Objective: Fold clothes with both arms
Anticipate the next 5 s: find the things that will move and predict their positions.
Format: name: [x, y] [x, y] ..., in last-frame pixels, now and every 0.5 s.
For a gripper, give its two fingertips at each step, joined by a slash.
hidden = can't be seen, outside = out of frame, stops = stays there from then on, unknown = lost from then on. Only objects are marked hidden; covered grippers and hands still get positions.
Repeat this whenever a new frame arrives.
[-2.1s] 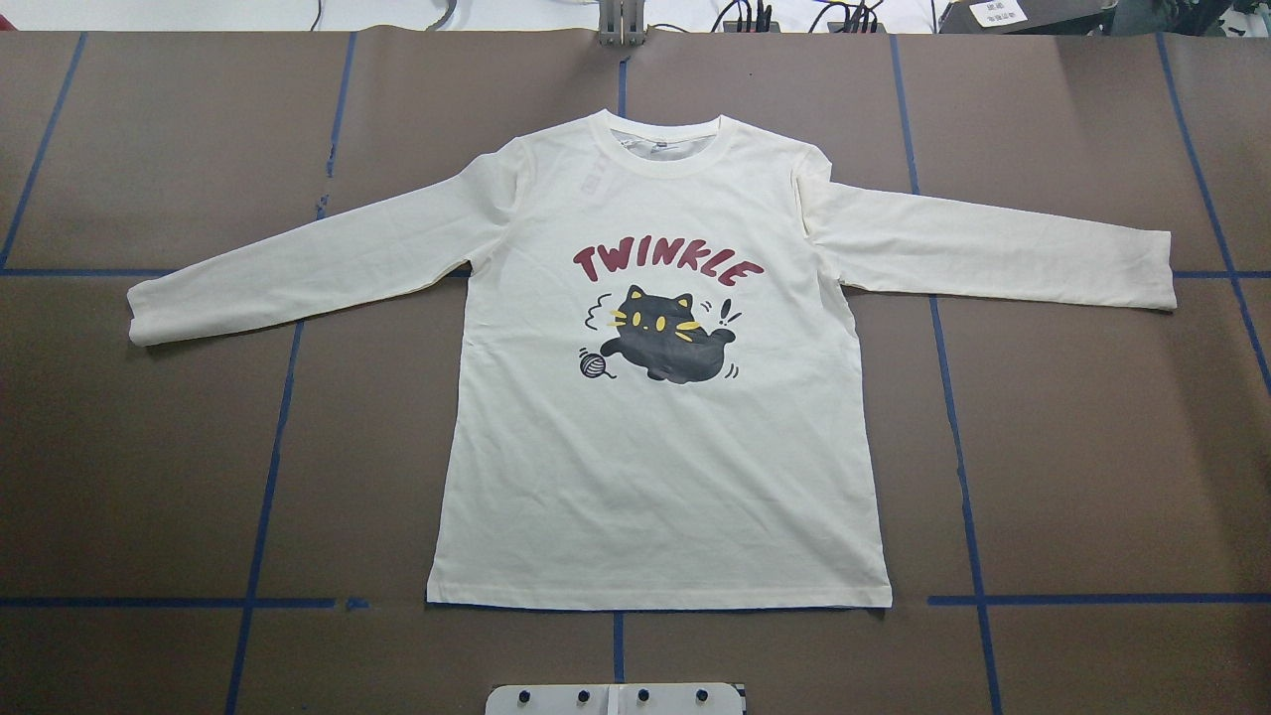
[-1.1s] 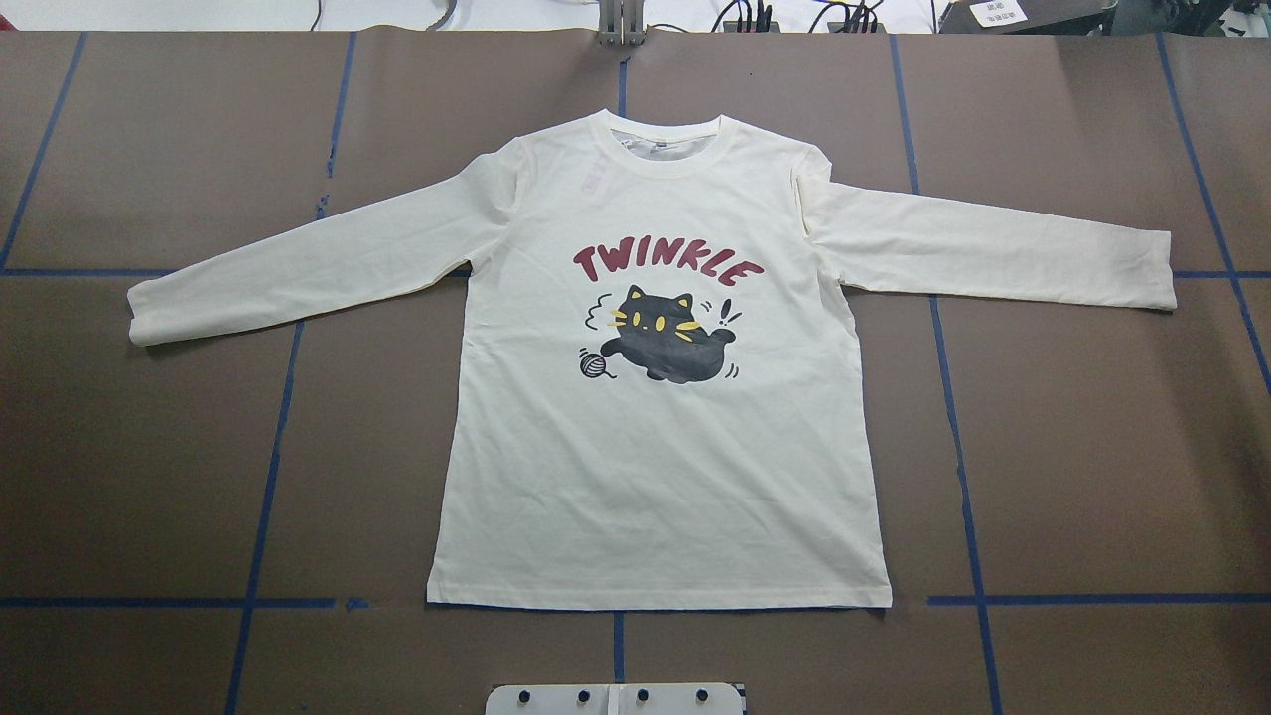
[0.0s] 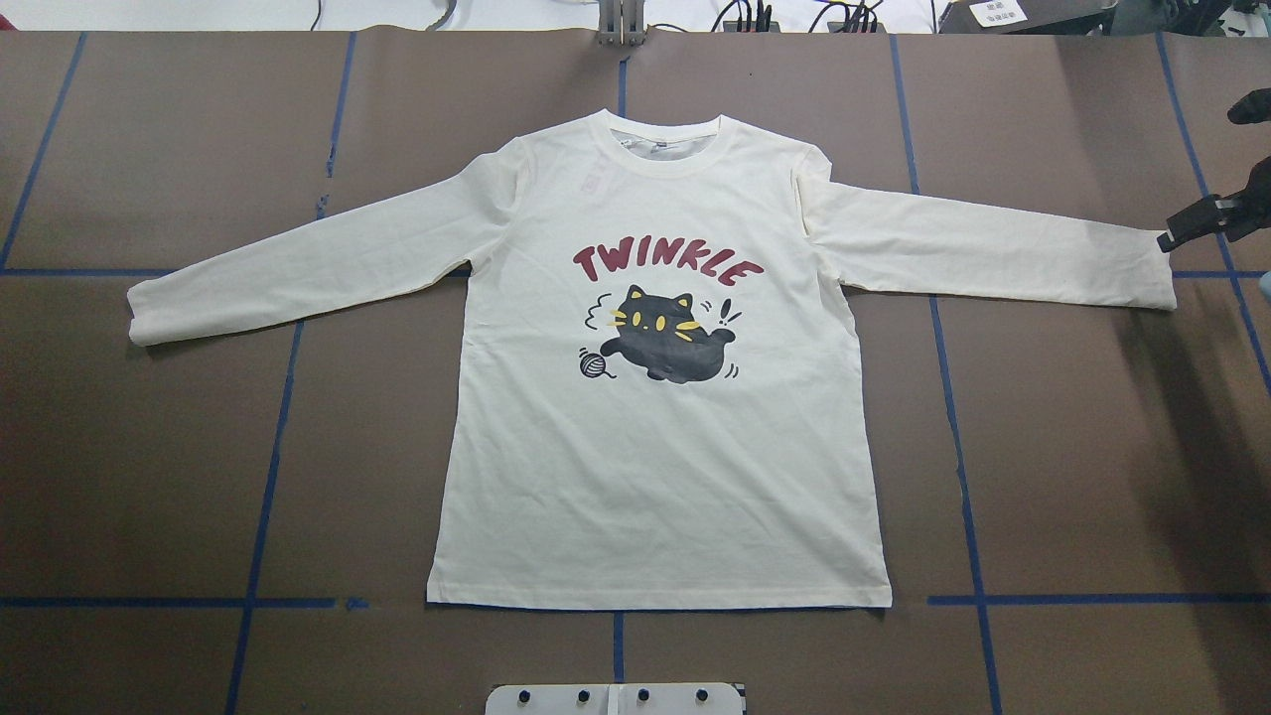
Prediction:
white long-sleeve cat-print shirt: [657, 353] [657, 353] [657, 353] [657, 353] [657, 353] [655, 353] [652, 353] [643, 352] [628, 358] stops
robot's right gripper: [1165, 247]/[1226, 237] [1144, 261]/[1204, 251] [1139, 272]/[1198, 262] [1140, 274]/[1197, 265] [1153, 272]/[1167, 270] [1149, 258]/[1151, 258] [1093, 208]/[1095, 208] [902, 142]/[904, 142] [670, 90]/[672, 91] [493, 201]/[495, 202] [496, 255]/[498, 256]

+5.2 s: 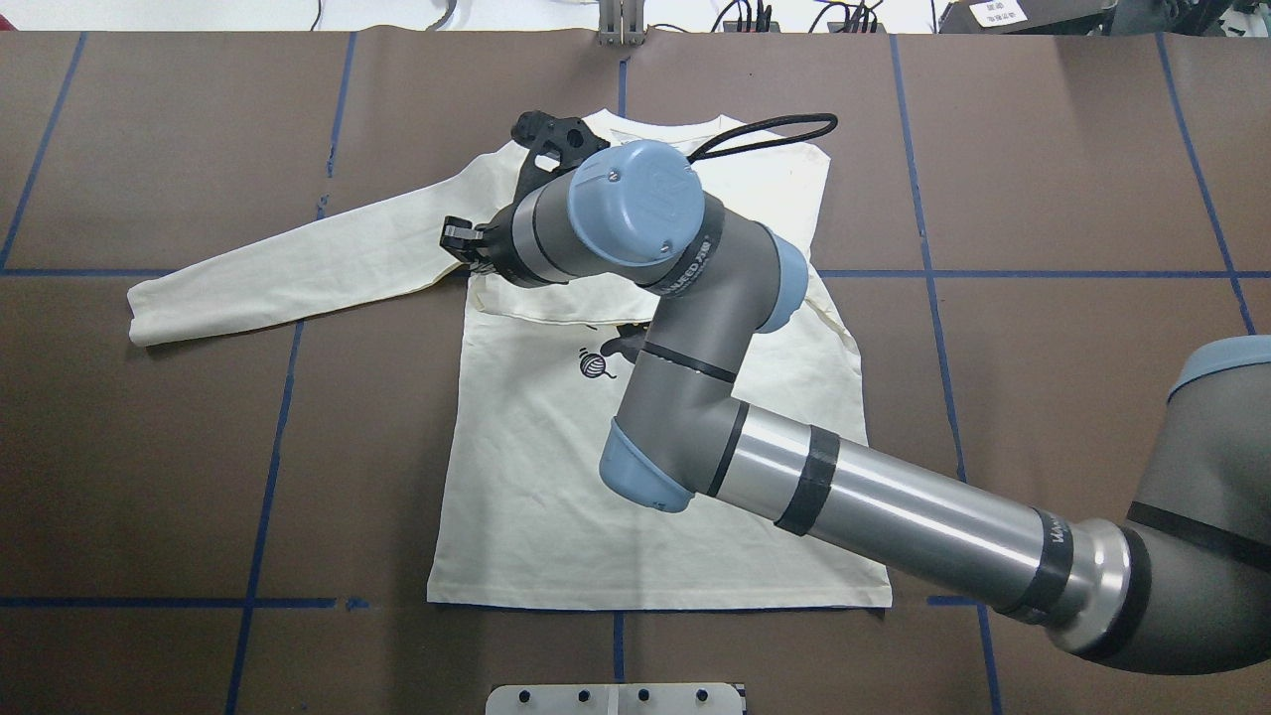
robot's left gripper: outside outside outside [3, 239]/[80, 228] [75, 285]/[147, 267] [105, 315]/[172, 297] [110, 320]/[168, 305] [126, 319]/[160, 310] [132, 322]/[163, 314] [154, 315]/[156, 315] [182, 292]/[184, 292]
robot's right gripper: [476, 265]/[478, 266] [403, 285]/[449, 295] [438, 263]/[517, 283] [697, 225]/[774, 235] [913, 211]/[989, 210] [1003, 224]/[1078, 218] [1008, 226]/[1083, 219] [1007, 225]/[1082, 219] [1007, 225]/[1082, 219] [1007, 225]/[1082, 219] [1031, 238]/[1106, 233]

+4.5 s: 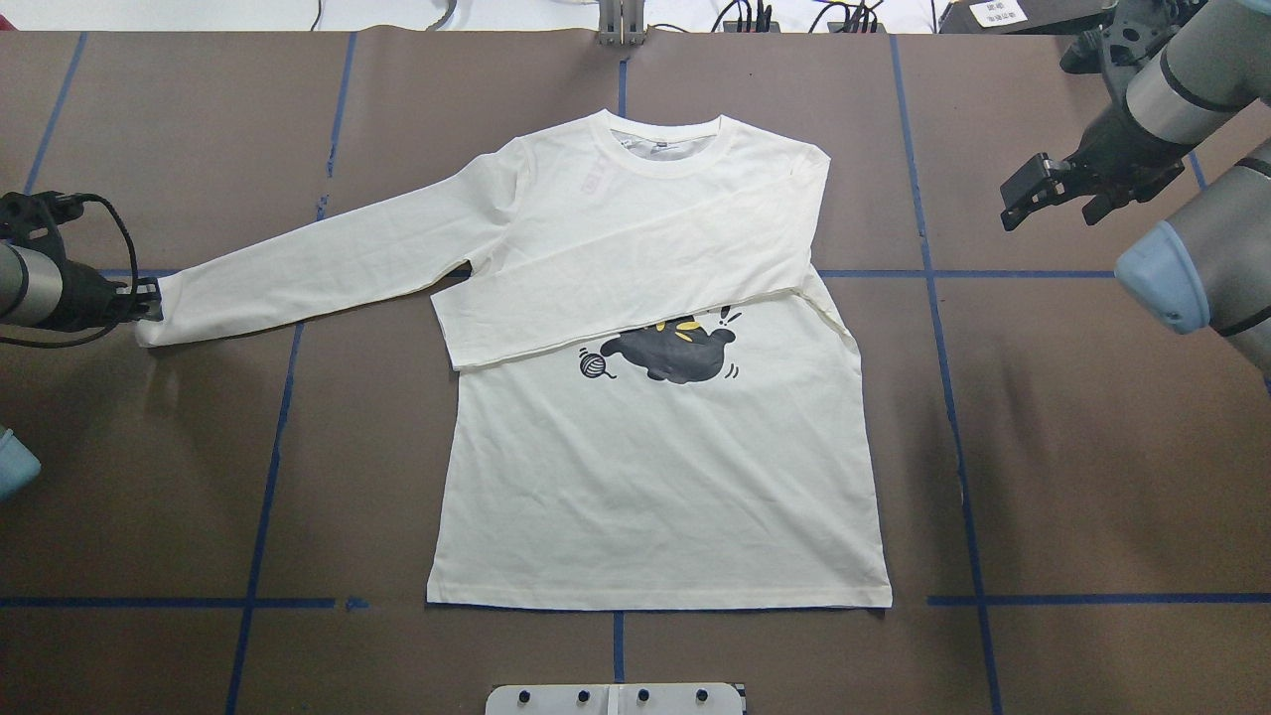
white long-sleeve cat-print shirt: [620, 363] [627, 363] [638, 364] [649, 369] stops
robot's left gripper: [154, 315]/[156, 314] [184, 290]/[186, 290] [324, 188]/[326, 188] [549, 117]/[551, 116] [720, 169]/[722, 167] [768, 251]/[769, 250] [822, 327]/[837, 319] [796, 339]/[865, 308] [675, 298]/[747, 279] [477, 325]/[552, 325] [380, 361]/[462, 369]
robot's right gripper: [1007, 225]/[1082, 219] [1033, 239]/[1108, 234] [1110, 274]/[1183, 267] [1131, 286]/[1204, 280] [1132, 287]/[1206, 281] [1133, 288]/[1207, 282] [1126, 284]/[1200, 279] [1110, 276]/[1182, 271] [1023, 295]/[1096, 299] [958, 387]/[1034, 396] [872, 497]/[948, 512]

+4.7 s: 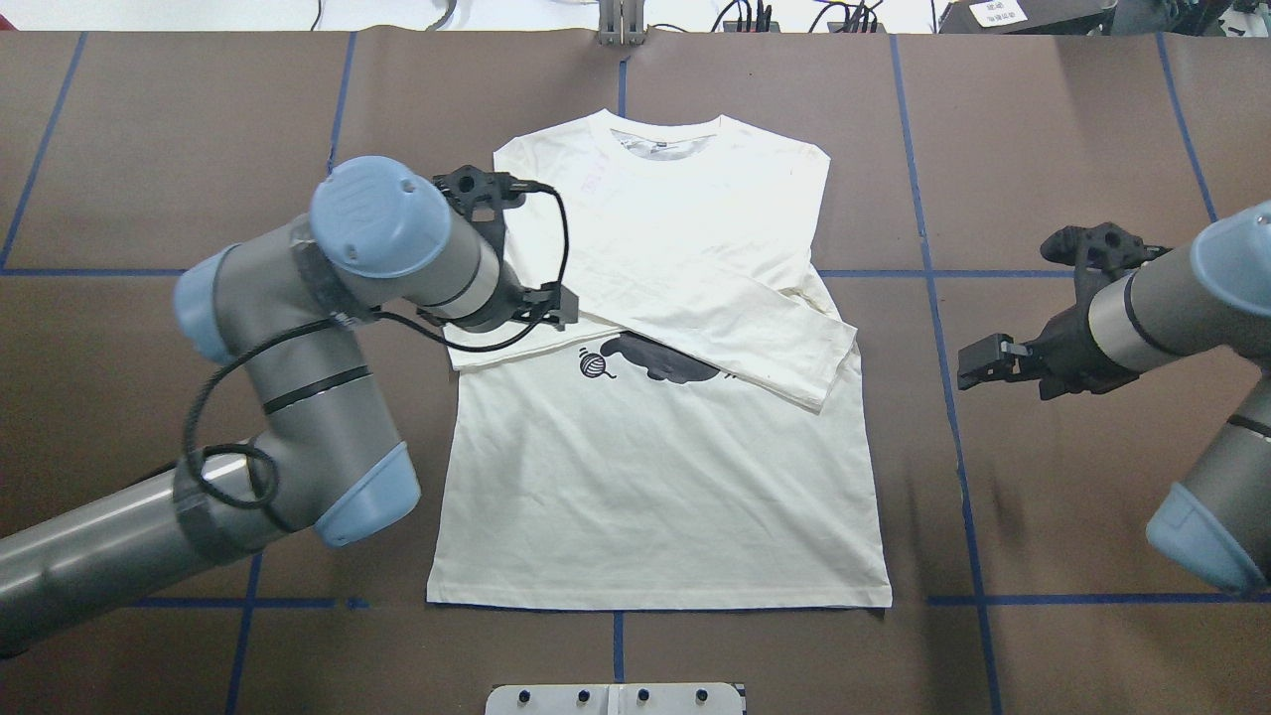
robot's left gripper: [432, 341]/[509, 346] [374, 364]/[456, 371] [371, 365]/[454, 372] [369, 365]/[452, 373] [364, 368]/[446, 376] [355, 389]/[439, 390] [398, 550]/[473, 528] [405, 601]/[467, 581] [402, 595]/[462, 576] [409, 594]/[460, 578] [431, 589]/[448, 583]
robot's right gripper: [932, 422]/[1008, 434] [856, 525]/[931, 540] [840, 571]/[913, 583] [849, 579]/[893, 586] [864, 577]/[866, 578] [861, 576]/[863, 576] [856, 567]/[858, 568] [852, 560]/[854, 560] stops

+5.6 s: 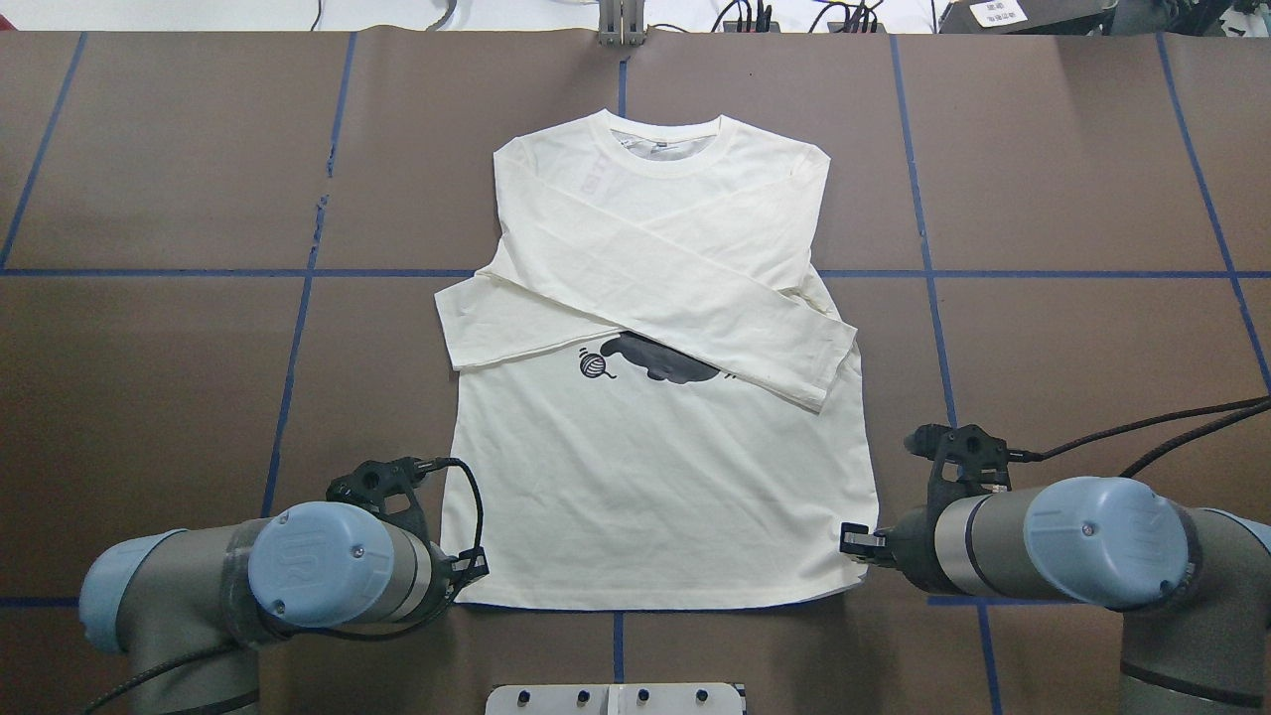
white long-sleeve cat-print shirt: [657, 373] [637, 413] [632, 468] [648, 496] [643, 485] [641, 439] [636, 406] [624, 378] [620, 365] stops
robot's left gripper: [444, 583]/[445, 582] [419, 631]/[421, 631] outside outside outside [394, 583]/[395, 583] [403, 408]/[404, 408] [374, 327]/[375, 327] [397, 289]/[398, 289] [407, 275]/[407, 275] [402, 277]/[403, 277]
robot's right gripper: [858, 551]/[860, 552] [856, 581]/[858, 581] [940, 641]/[941, 641] [975, 660]/[976, 660] [930, 611]/[932, 611] [867, 484]/[868, 484] [825, 317]/[827, 317] [820, 247]/[821, 248] [794, 223]/[796, 224] [792, 219]/[793, 220] [809, 215]/[811, 216]

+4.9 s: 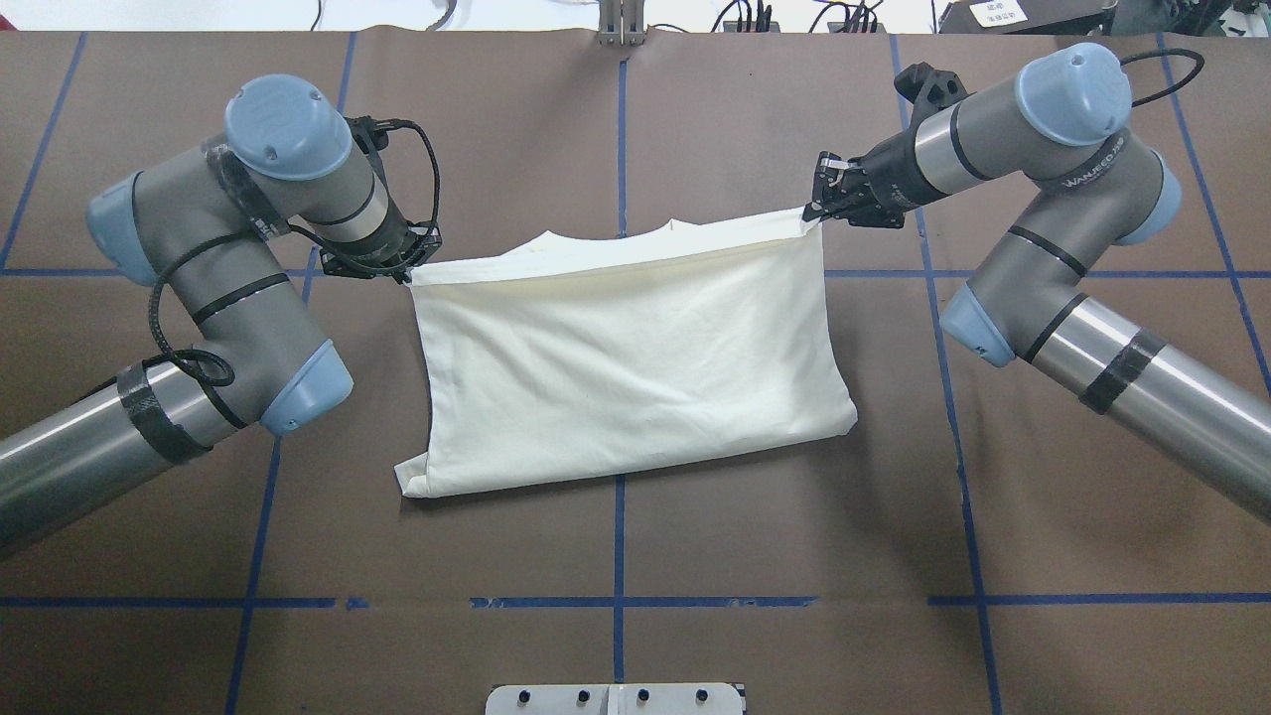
white long-sleeve cat-print shirt: [622, 357] [622, 357] [623, 357] [624, 357] [624, 357] [624, 357] [624, 357] [624, 357] [631, 362] [678, 400] [703, 429]
robot's left gripper: [403, 277]/[404, 277] [404, 277]/[404, 276] [406, 275]/[407, 275] [384, 276]/[431, 264] [370, 269]/[444, 249] stops
robot's right gripper: [806, 216]/[808, 217] [810, 216]/[811, 217] [804, 218]/[806, 219] [794, 212]/[818, 227] [784, 264]/[840, 293] [788, 358]/[852, 383] [799, 380]/[865, 405] [810, 390]/[860, 408] [833, 403]/[837, 404] [878, 510]/[879, 511] [926, 659]/[927, 659]

